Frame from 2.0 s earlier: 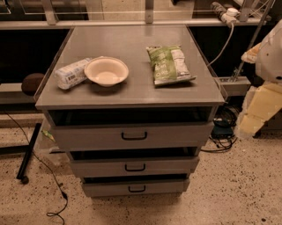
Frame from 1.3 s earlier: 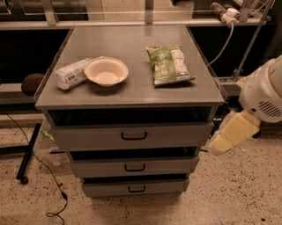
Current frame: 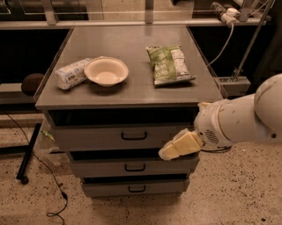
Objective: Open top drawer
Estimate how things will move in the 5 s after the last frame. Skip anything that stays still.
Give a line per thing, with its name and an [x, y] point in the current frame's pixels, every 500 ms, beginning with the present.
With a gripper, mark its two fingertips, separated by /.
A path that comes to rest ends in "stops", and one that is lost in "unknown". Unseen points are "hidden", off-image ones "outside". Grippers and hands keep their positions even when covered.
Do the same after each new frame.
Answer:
robot gripper with yellow fingers: [162, 156]/[199, 105] [160, 157]/[198, 114] [157, 152]/[189, 122] [156, 142]/[174, 126] [153, 131]/[161, 124] [150, 125]/[154, 122] [151, 125]/[155, 121] [152, 120]/[155, 116] [152, 115]/[155, 112] [152, 115]/[155, 112] [153, 117]/[156, 114]

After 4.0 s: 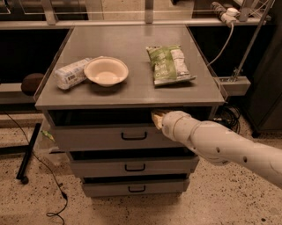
gray top drawer: [133, 130] [133, 130] [133, 130] [133, 133] [133, 135] [133, 137] [133, 138] [132, 140] [132, 142] [132, 144] [133, 145]
robot gripper with yellow fingers: [152, 115]/[155, 112] [152, 115]/[155, 112] [153, 117]/[156, 114] [157, 123]/[159, 120] [160, 127]/[163, 124] [163, 129]/[166, 126] [164, 131]/[168, 128] [172, 134]/[175, 131] [172, 137]/[176, 133] [173, 140]/[176, 136] [174, 142]/[178, 138]

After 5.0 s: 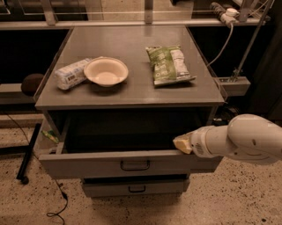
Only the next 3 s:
gray top drawer: [133, 145] [133, 146] [133, 148] [133, 151] [133, 158] [133, 161] [133, 162]
robot gripper with yellow fingers: [174, 142]/[178, 138] [177, 144]/[181, 140] [177, 148]/[184, 140] [176, 157]/[188, 137] [180, 172]/[197, 133] [185, 176]/[195, 136] [185, 178]/[194, 138]

